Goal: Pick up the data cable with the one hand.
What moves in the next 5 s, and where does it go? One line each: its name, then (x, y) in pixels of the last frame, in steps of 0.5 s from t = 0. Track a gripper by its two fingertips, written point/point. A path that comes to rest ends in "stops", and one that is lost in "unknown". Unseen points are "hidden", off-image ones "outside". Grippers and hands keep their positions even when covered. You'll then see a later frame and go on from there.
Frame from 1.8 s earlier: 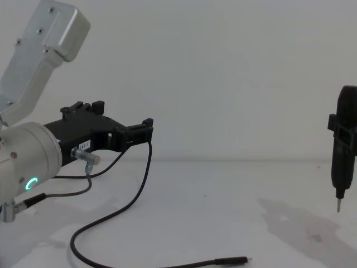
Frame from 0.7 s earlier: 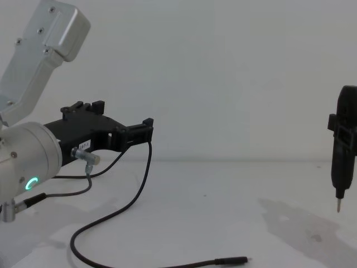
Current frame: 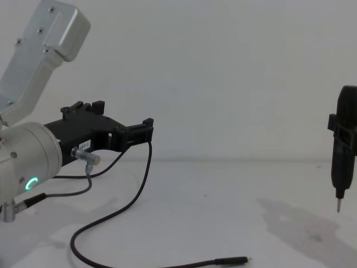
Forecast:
left gripper: (100, 105)/(150, 123) (110, 104)/(158, 126) (123, 111)/(164, 140) (131, 133)/(161, 169) (135, 153)/(157, 192) (141, 169)/(159, 211) (147, 183)/(161, 232) (151, 199)/(163, 252) (153, 211)/(166, 264) (153, 219)/(165, 267) (154, 225)/(165, 267)

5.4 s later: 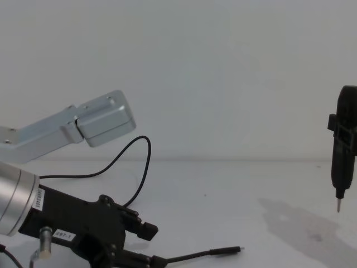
black data cable: (113, 209) (111, 207) (109, 205) (111, 205) (118, 198) (125, 191) (129, 185) (131, 182) stops
black test pen: (345, 141) (345, 141) (345, 141) (345, 141) (345, 120) (343, 88) (338, 68) (329, 71) (318, 81) (309, 90) (306, 93)
left gripper: (156, 232)/(166, 266) (156, 238)/(160, 258) (156, 243)/(156, 252) (160, 242)/(160, 251) (173, 222)/(173, 232) (189, 198)/(189, 207) (200, 180)/(201, 189) (205, 174)/(206, 183) (207, 171)/(207, 181) stops
right gripper: (331, 122)/(349, 118) (331, 122)/(349, 118) (331, 122)/(349, 118) (331, 122)/(349, 118) (331, 101)/(349, 99) (331, 66)/(348, 67) (327, 45)/(343, 47) (317, 47)/(333, 49) (306, 56)/(321, 58) (297, 64)/(311, 66) (294, 68)/(308, 69)

